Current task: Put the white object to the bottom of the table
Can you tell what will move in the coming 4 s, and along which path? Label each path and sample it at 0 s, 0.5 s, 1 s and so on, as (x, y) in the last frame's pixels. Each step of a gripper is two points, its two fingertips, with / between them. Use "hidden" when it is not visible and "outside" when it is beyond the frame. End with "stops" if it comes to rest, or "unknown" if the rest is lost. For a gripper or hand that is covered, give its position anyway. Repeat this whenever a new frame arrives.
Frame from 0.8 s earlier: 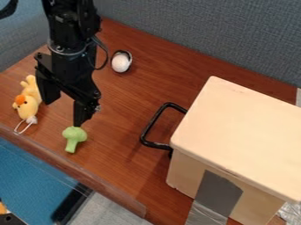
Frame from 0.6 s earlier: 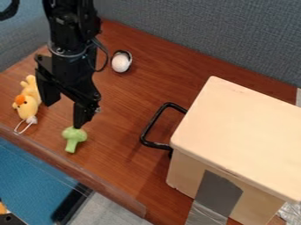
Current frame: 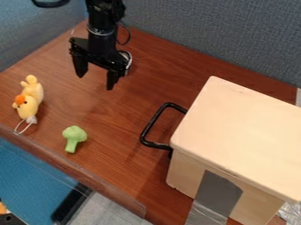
white and black plush ball: (121, 62) (121, 62) (121, 61) (119, 58) (114, 55) (104, 59) (102, 84) (100, 104) (99, 116)
black robot gripper: (80, 78)/(109, 90) (90, 66)/(119, 75) (97, 61)/(126, 67) (100, 66)/(127, 70) (104, 65)/(122, 69) (95, 68)/(111, 72) (93, 93)/(110, 98) (83, 104)/(107, 115) (77, 110)/(105, 125)

